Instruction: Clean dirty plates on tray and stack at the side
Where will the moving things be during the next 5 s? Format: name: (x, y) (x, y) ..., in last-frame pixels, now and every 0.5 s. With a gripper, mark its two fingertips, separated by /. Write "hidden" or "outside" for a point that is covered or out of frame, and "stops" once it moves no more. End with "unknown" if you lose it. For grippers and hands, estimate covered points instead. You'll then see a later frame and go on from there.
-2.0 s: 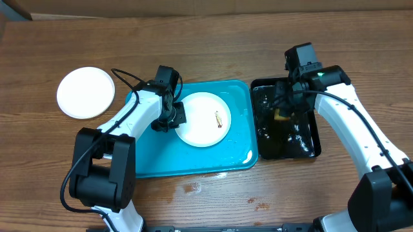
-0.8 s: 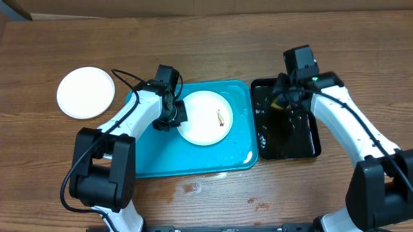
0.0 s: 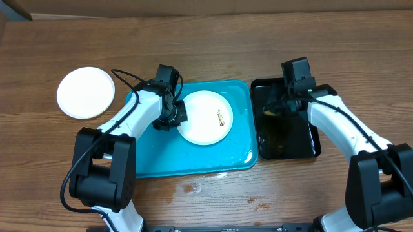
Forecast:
yellow and green sponge: (273, 108) (226, 109) hidden hidden hidden hidden hidden hidden hidden (219, 126) (219, 125)
robot's right gripper: (272, 99)/(273, 99) (226, 107)/(226, 107) (218, 108)/(218, 108) (218, 110)/(218, 110) (210, 117)/(231, 111) (215, 119)/(228, 115) (221, 120)/(224, 119) (217, 109)/(218, 109) (221, 118)/(222, 118) (223, 122)/(224, 122) (221, 114)/(222, 114)

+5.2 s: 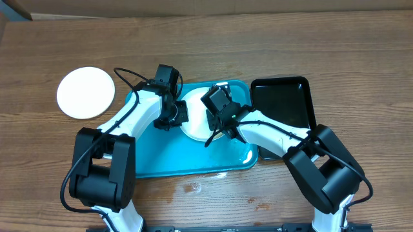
white plate: (206, 114) (204, 112) (202, 111) (203, 115) (203, 120) (203, 120) (203, 120) (205, 120) (210, 121) (209, 117) (206, 104)
yellow and green sponge: (218, 124) (214, 106) (210, 98) (209, 93) (208, 88) (239, 101) (293, 105) (293, 118) (295, 125) stops
robot's left gripper: (179, 123)/(179, 123) (177, 122)/(178, 122) (176, 122)/(176, 122) (176, 123)/(176, 123) (175, 124)/(175, 124) (175, 124)/(175, 124) (171, 124)/(177, 124) (178, 123)/(178, 123) (182, 122)/(183, 122) (179, 115)/(180, 115) (178, 101)/(179, 101)
robot's right gripper: (221, 113)/(221, 113) (221, 106)/(221, 106) (218, 103)/(218, 103) (215, 99)/(215, 99) (216, 95)/(216, 95) (248, 102)/(249, 102) (296, 110)/(296, 110) (294, 125)/(298, 126) (282, 116)/(311, 123) stops

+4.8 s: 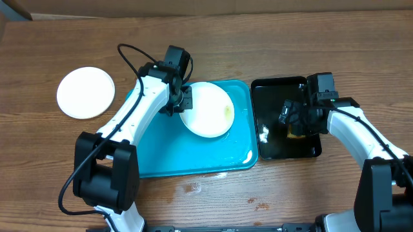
white plate: (206, 110) (206, 96) (224, 87) (243, 87) (248, 98) (218, 110) (216, 110) stops
robot's left gripper: (178, 107)/(179, 107) (179, 90)/(179, 90) (195, 83)/(195, 83) (221, 73)/(221, 73) (241, 56)/(241, 56) (227, 73)/(233, 75) (163, 90)/(176, 87) (184, 106)/(197, 105) (190, 108)/(201, 109) (189, 96)/(202, 97) (184, 99)/(198, 100)

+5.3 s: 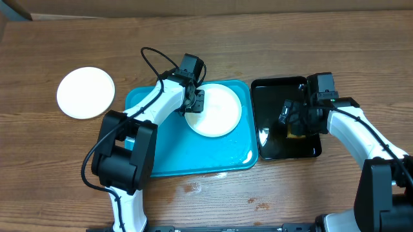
white plate: (213, 110) (217, 106) (229, 82) (246, 66) (276, 53) (283, 50) (286, 50) (257, 56) (194, 59) (109, 68) (82, 87)
robot's left gripper: (185, 106)/(196, 106) (189, 100)/(190, 100) (194, 68)/(195, 68) (219, 57)/(219, 57) (249, 44)/(249, 44) (263, 36)/(263, 36) (267, 37)/(267, 37) (242, 49)/(243, 50) (161, 48)/(161, 48) (61, 85)/(61, 85) (59, 106)/(59, 106)

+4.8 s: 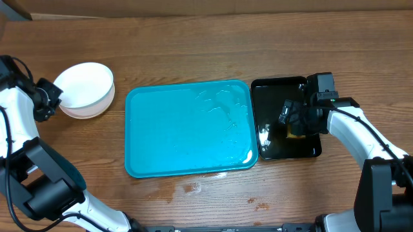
robot's left gripper: (59, 103)/(59, 103) (55, 105)/(57, 103) (61, 104)/(71, 89) (119, 82)/(123, 79) (154, 84)/(154, 84) (154, 88)/(155, 88) (173, 92)/(173, 92) (174, 93)/(174, 93) (174, 93)/(174, 93) (167, 92)/(179, 90) (158, 93)/(187, 89)
robot's right gripper: (283, 116)/(311, 122) (283, 116)/(311, 122) (283, 116)/(311, 122) (283, 116)/(311, 122) (283, 113)/(311, 120) (279, 107)/(305, 112) (311, 91)/(311, 91) (318, 94)/(318, 94) (312, 94)/(312, 94) (301, 81)/(313, 84) (271, 84)/(297, 87)

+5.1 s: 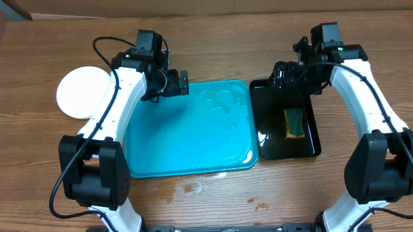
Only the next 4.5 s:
robot's right gripper: (271, 84)/(297, 87) (270, 84)/(297, 87) (290, 64)/(324, 63) (338, 111)/(395, 95) (322, 133)/(374, 121) (304, 130)/(346, 120) (295, 136)/(330, 127) (299, 134)/(335, 128) (302, 133)/(338, 129) (302, 133)/(338, 129)

